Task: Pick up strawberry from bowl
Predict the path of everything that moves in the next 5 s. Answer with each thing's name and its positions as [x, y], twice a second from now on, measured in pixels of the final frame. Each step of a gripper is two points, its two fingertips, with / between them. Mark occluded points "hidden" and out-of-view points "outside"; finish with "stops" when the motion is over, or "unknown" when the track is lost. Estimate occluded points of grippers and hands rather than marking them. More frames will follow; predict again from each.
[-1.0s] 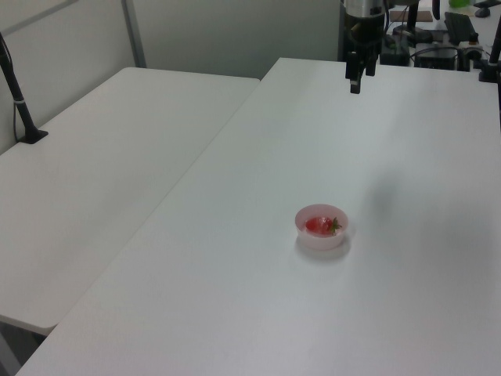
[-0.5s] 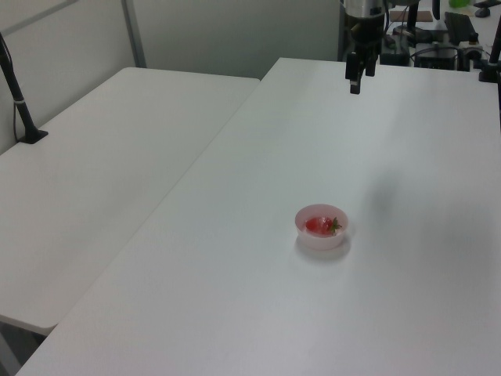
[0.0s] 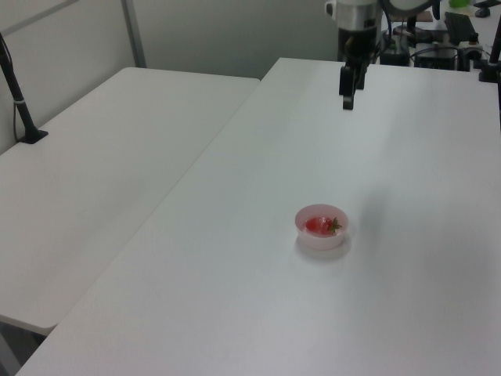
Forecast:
red strawberry: [323, 226] [323, 226] [323, 226] [323, 226] [322, 227] [321, 228] [312, 215] [297, 174] [293, 152] [299, 167] [288, 166]
gripper: [359, 90]/[348, 108] [338, 139]/[332, 160] [328, 180]/[322, 203] [324, 211]/[320, 233] [326, 221]/[325, 241] [326, 227]/[325, 241] [319, 219]/[318, 231] [302, 175]/[299, 185] [299, 152]/[293, 161] [302, 153]/[292, 171] [349, 83]/[338, 102]

